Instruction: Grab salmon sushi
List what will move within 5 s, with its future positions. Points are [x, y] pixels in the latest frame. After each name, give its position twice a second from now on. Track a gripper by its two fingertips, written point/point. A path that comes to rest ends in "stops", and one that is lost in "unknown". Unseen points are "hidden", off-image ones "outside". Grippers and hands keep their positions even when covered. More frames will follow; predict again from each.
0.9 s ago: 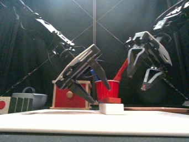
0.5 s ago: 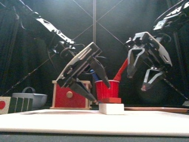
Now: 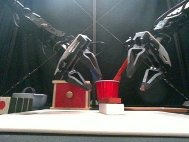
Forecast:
red plastic knife: [118, 78] [118, 78] [118, 78] [118, 78] [118, 78] [115, 78] [112, 78] [108, 78] [106, 78] stops
blue plastic utensil: [98, 82] [98, 82] [98, 82] [98, 82] [98, 82] [99, 82] hidden hidden hidden [102, 82] hidden
left gripper: [101, 79]/[91, 90] [101, 74]/[92, 85] [100, 71]/[92, 83] [101, 69]/[92, 81] [100, 66]/[93, 77] [95, 64]/[90, 75] [92, 65]/[87, 76] [87, 67]/[83, 77] [87, 68]/[82, 78] stops
right gripper: [130, 77]/[142, 90] [130, 77]/[142, 90] [130, 77]/[142, 90] [130, 76]/[142, 89] [129, 72]/[142, 87] [116, 78]/[133, 93] [106, 87]/[127, 99] [99, 99]/[123, 103] [97, 89]/[118, 97] [95, 91]/[118, 98] [96, 101]/[122, 103]

